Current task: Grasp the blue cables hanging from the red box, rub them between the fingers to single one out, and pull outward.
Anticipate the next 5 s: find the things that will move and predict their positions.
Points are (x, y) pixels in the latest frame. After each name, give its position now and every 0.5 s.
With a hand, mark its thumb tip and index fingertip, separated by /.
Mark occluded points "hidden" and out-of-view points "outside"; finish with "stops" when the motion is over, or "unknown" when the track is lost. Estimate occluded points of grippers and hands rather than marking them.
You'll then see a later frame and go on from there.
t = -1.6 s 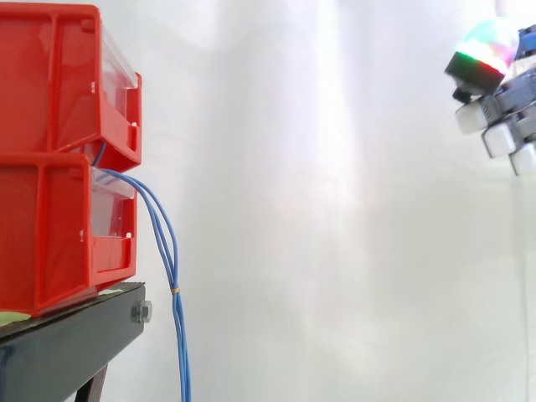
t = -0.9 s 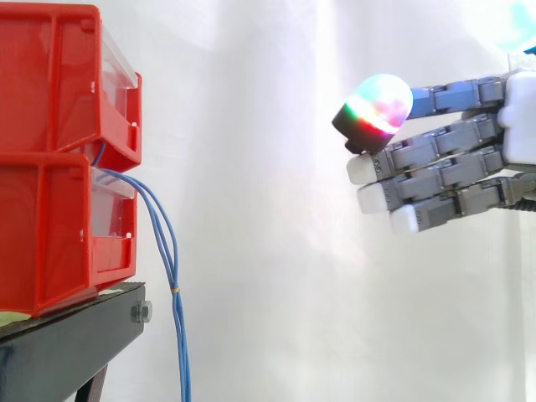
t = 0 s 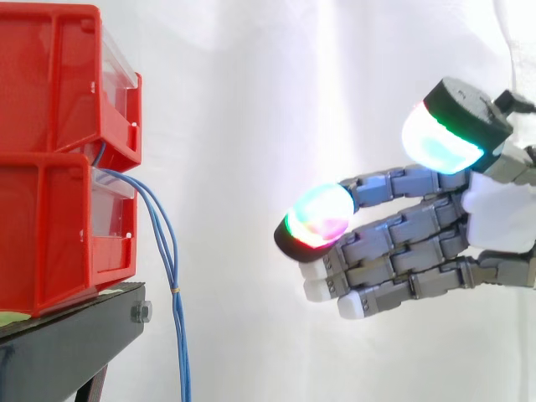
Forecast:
blue cable bundle: (171, 260) (172, 260) (174, 260) (183, 252) (216, 250) (211, 255) (209, 261) (218, 245) (226, 229) (242, 237) (250, 218)
five-fingered robot hand: (434, 145)/(317, 218) (364, 213)/(265, 277) (294, 281)/(213, 336) (257, 242)/(176, 309) (247, 230)/(184, 272) (255, 253)/(191, 297) (273, 240)/(208, 329) (271, 223)/(196, 285) (268, 207)/(185, 241) (278, 206)/(209, 263) (256, 162)/(208, 232)

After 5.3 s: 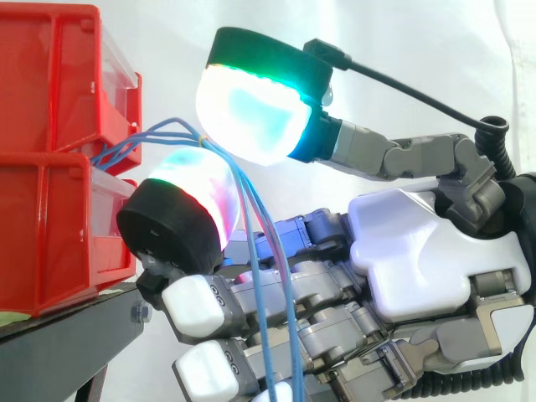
blue cable bundle: (250, 196) (252, 201) (256, 219) (256, 223) (256, 226) (264, 223) (278, 214) (283, 211) (274, 216) (269, 220) (279, 228)
five-fingered robot hand: (245, 121)/(197, 191) (246, 132)/(200, 199) (248, 166)/(209, 225) (254, 172)/(216, 235) (260, 177)/(223, 245) (270, 179)/(235, 242) (283, 178)/(249, 230) (289, 180)/(255, 227) (286, 188)/(248, 234) (290, 198)/(245, 240) (297, 196)/(259, 254)

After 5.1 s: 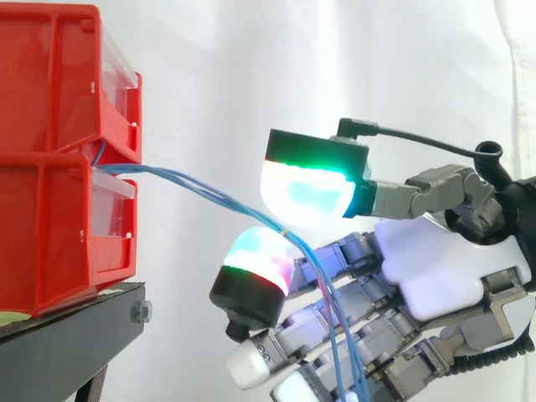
blue cable bundle: (281, 229) (286, 250) (301, 228) (307, 196) (295, 156) (293, 153) (295, 160) (297, 167) (296, 168) (294, 168) (298, 166)
five-fingered robot hand: (299, 196)/(262, 257) (335, 243)/(307, 297) (356, 226)/(311, 270) (325, 170)/(289, 222) (284, 99)/(249, 154) (280, 89)/(242, 147) (287, 95)/(245, 155) (293, 101)/(248, 163) (295, 115)/(249, 165) (296, 131)/(250, 165) (289, 116)/(253, 165)

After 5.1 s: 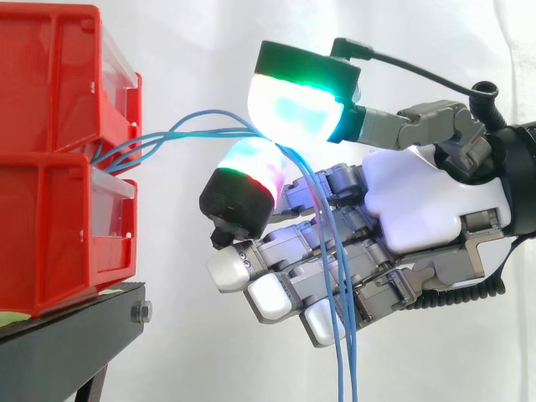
blue cable bundle: (299, 165) (301, 165) (300, 164) (301, 166) (297, 178) (298, 179) (299, 180) (298, 181) (299, 191) (286, 229) (290, 232)
five-fingered robot hand: (288, 113)/(254, 165) (293, 122)/(257, 166) (286, 99)/(255, 166) (281, 119)/(257, 171) (295, 138)/(265, 189) (290, 139)/(264, 190) (284, 140)/(263, 191) (293, 140)/(263, 191) (296, 151)/(267, 206) (300, 203)/(282, 261) (313, 214)/(291, 264)

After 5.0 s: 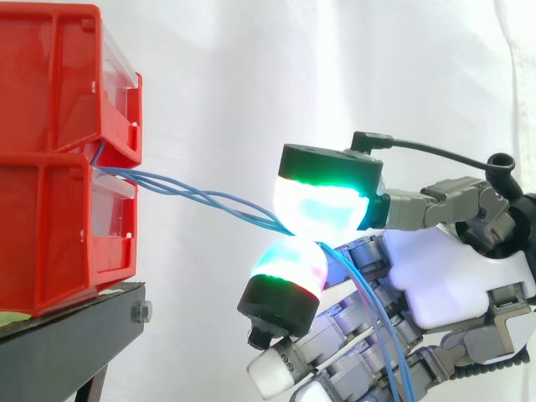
blue cable bundle: (290, 232) (287, 227) (288, 234) (287, 235) (286, 229) (284, 232) (281, 239) (277, 246) (274, 240) (271, 232) (274, 233)
five-fingered robot hand: (313, 214)/(291, 264) (308, 203)/(290, 263) (301, 209)/(289, 265) (309, 222)/(287, 267) (322, 220)/(286, 267) (322, 216)/(287, 272) (316, 217)/(287, 280) (310, 217)/(287, 289) (295, 210)/(277, 279) (276, 202)/(265, 265) (281, 211)/(265, 263)

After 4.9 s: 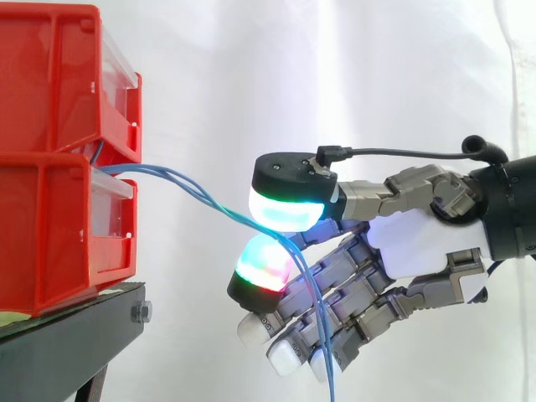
blue cable bundle: (274, 234) (276, 232) (276, 233) (276, 235) (278, 238) (282, 233) (282, 228) (268, 235) (259, 239) (256, 242) (255, 243)
five-fingered robot hand: (280, 212)/(264, 262) (288, 210)/(270, 264) (296, 210)/(274, 266) (304, 211)/(277, 268) (303, 220)/(280, 268) (305, 220)/(277, 256) (306, 216)/(277, 248) (314, 245)/(270, 245) (312, 246)/(268, 246) (304, 224)/(271, 250) (299, 210)/(273, 252)

